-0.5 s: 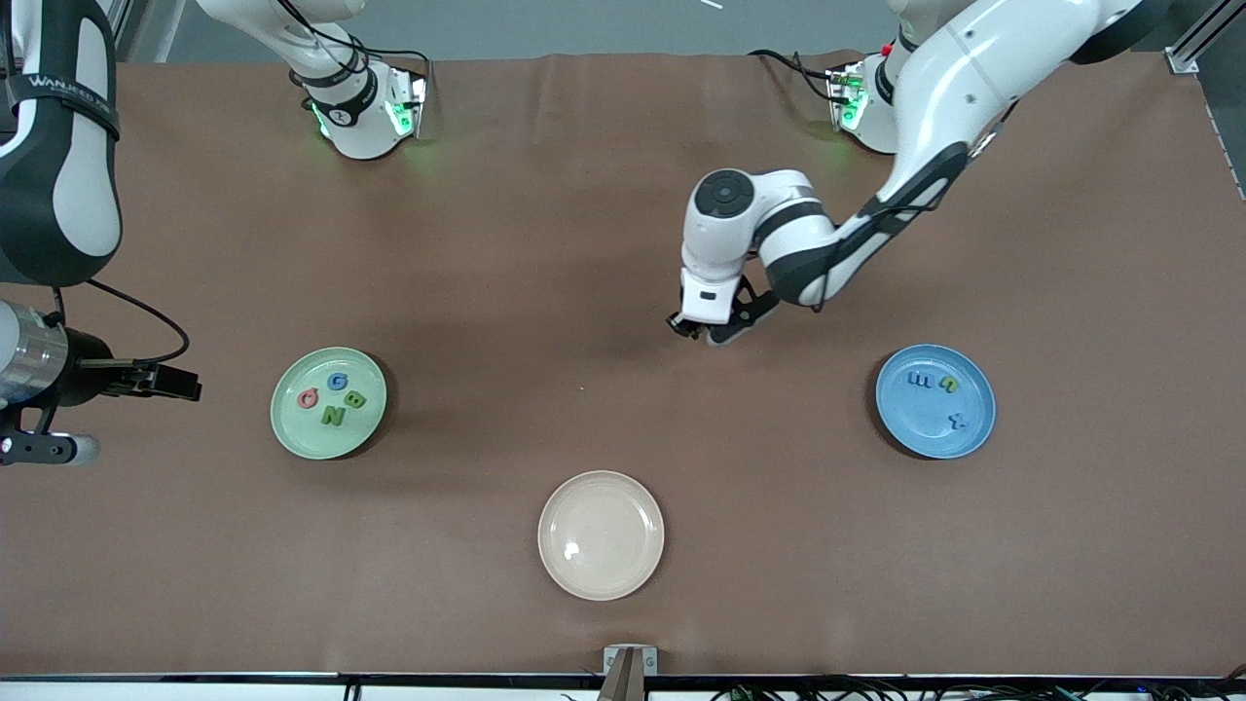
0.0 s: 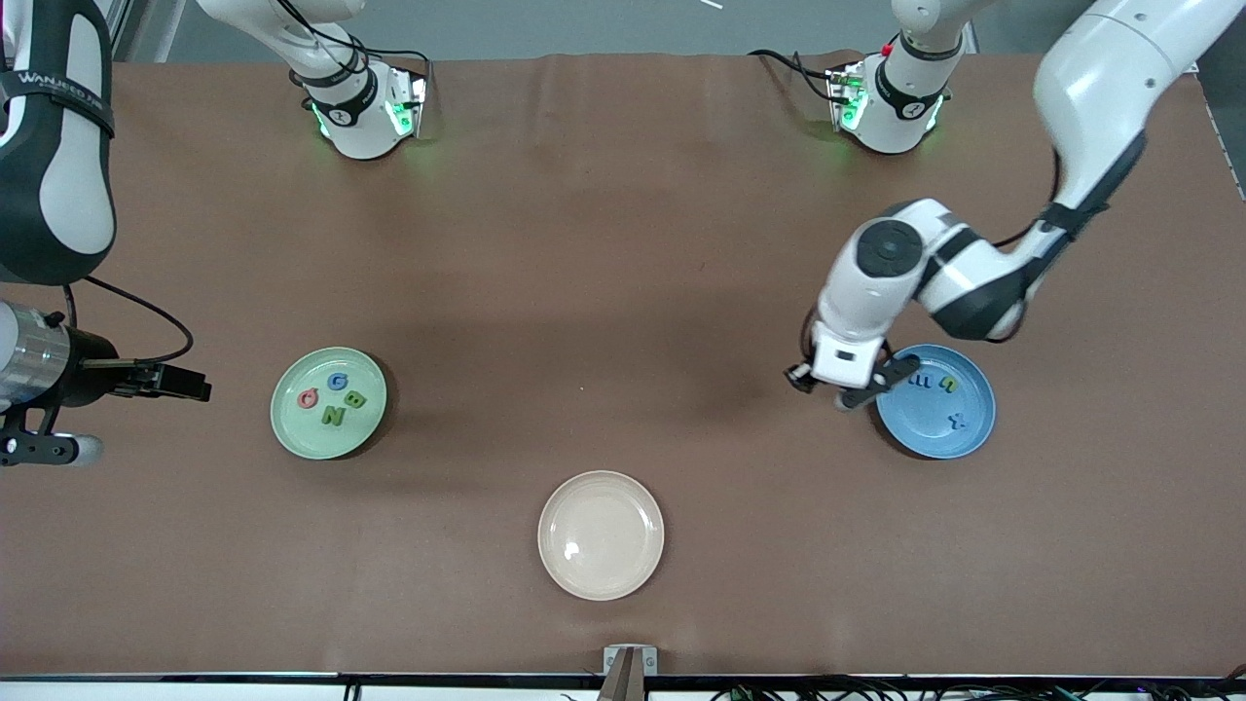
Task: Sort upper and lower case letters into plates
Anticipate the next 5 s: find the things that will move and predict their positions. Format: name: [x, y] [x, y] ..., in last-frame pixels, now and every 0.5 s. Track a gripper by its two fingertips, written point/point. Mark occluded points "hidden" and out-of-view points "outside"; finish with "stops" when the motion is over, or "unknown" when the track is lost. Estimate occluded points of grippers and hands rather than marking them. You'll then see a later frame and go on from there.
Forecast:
robot's left gripper: [806, 388]/[820, 380] [923, 410]/[938, 404] [949, 415]/[964, 411] [946, 422]/[961, 419] [940, 430]/[976, 422] [949, 435]/[1004, 421] [951, 434]/[1007, 420] [958, 432]/[1014, 421] [957, 420]/[1012, 412] [966, 416]/[1021, 408] [985, 393]/[1043, 390]
robot's right gripper: [136, 389]/[205, 393] [111, 361]/[185, 365] [103, 322]/[177, 327] [95, 292]/[169, 296] [116, 281]/[190, 283] [116, 274]/[190, 276] [104, 250]/[179, 252] [99, 236]/[175, 238] [93, 242]/[170, 244] [81, 249]/[160, 251] [84, 247]/[164, 246]

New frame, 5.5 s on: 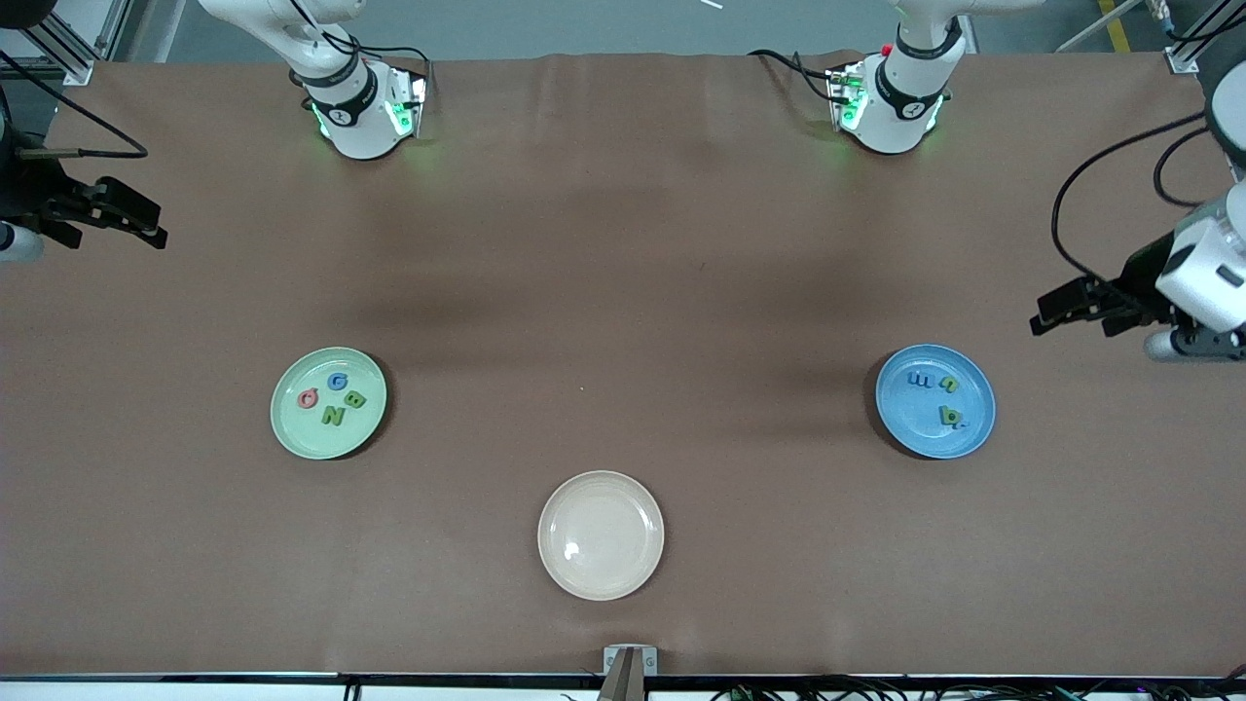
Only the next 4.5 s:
robot's left gripper: [1036, 327]/[1103, 327] [1048, 278]/[1123, 282] [1056, 267]/[1135, 272] [1076, 269]/[1158, 274] [1080, 290]/[1163, 295] [1086, 291]/[1169, 295] [1087, 269]/[1173, 272] [1080, 261]/[1165, 265] stops

